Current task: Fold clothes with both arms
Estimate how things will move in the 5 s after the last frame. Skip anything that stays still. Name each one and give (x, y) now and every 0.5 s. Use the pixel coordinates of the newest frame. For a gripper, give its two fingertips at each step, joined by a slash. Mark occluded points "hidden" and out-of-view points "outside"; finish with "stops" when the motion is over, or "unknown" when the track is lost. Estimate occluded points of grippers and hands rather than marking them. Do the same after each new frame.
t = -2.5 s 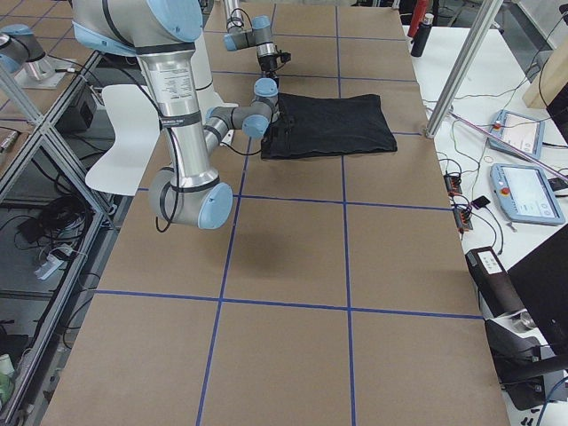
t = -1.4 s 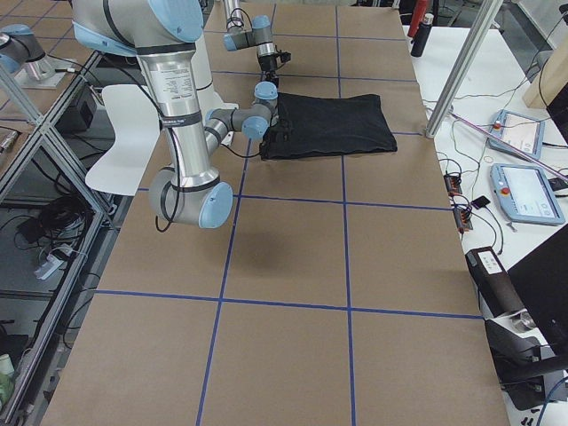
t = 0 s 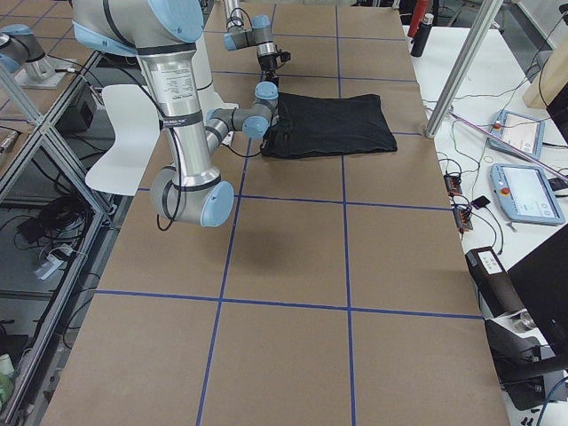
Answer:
black garment: (327, 126) (327, 125) (328, 124) (318, 123) (307, 122) (311, 120) (316, 119) (333, 117) (342, 116) (349, 116) (356, 115)
robot's left gripper: (275, 99)/(276, 99) (275, 99)/(276, 99) (275, 98)/(276, 98) (272, 91)/(272, 90) (253, 95)/(254, 95) (260, 85)/(261, 85) (297, 74)/(297, 74) (343, 80)/(344, 80) (356, 79)/(356, 79) (365, 77)/(366, 77) (375, 75)/(376, 75)
robot's right gripper: (271, 146)/(267, 156) (270, 149)/(270, 150) (270, 146)/(270, 146) (257, 141)/(257, 142) (244, 134)/(243, 134) (260, 130)/(260, 131) (301, 127)/(301, 127) (340, 127)/(340, 128) (359, 130)/(359, 130) (364, 126)/(364, 127) (367, 125)/(367, 126)

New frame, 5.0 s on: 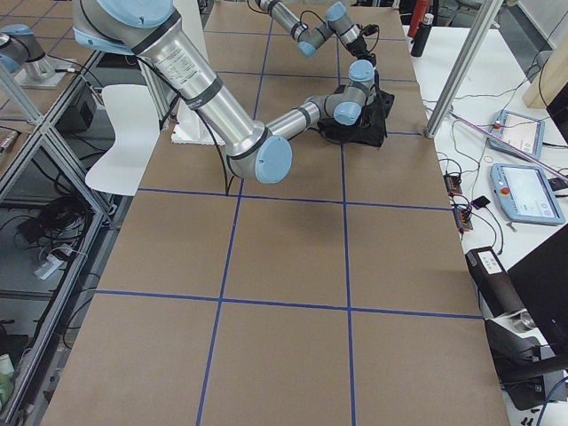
robot's left gripper: (375, 75)/(376, 75) (374, 75)/(380, 74) (372, 73)/(382, 71) (372, 72)/(383, 71) (372, 72)/(382, 70) (373, 71)/(383, 69) (374, 70)/(383, 69) (373, 65)/(382, 65) (372, 61)/(380, 61) (371, 59)/(379, 60) (367, 55)/(373, 57)
robot's right gripper: (368, 125)/(368, 126) (372, 120)/(368, 129) (368, 112)/(362, 129) (355, 118)/(357, 135) (355, 117)/(358, 132) (353, 115)/(357, 130) (353, 119)/(355, 127) (355, 123)/(356, 123) (368, 126)/(368, 126) (371, 128)/(372, 132) (371, 128)/(375, 144)

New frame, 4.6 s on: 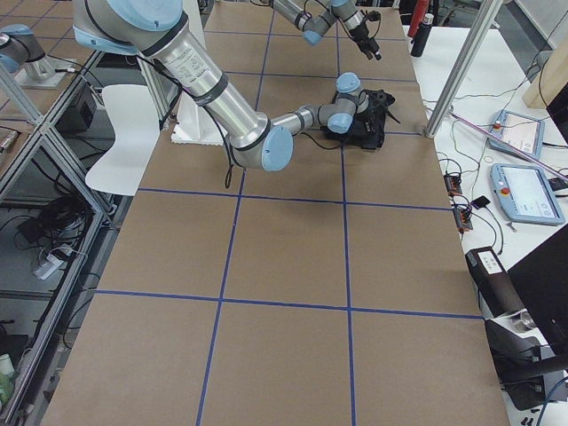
robot's left gripper: (371, 59)/(379, 60) (364, 53)/(369, 55) (359, 32)/(359, 39) (360, 14)/(358, 22) (353, 11)/(351, 20) outside/(342, 7) outside/(327, 3) (319, 1)/(314, 8) (318, 0)/(314, 7) outside/(315, 3) outside/(316, 3)
robot's right gripper: (371, 126)/(373, 133) (371, 132)/(375, 150) (375, 154)/(378, 173) (373, 188)/(374, 209) (370, 218)/(369, 241) (363, 245)/(367, 271) (333, 241)/(334, 269) (313, 249)/(311, 279) (306, 263)/(303, 294) (308, 279)/(306, 311) (312, 276)/(312, 308)

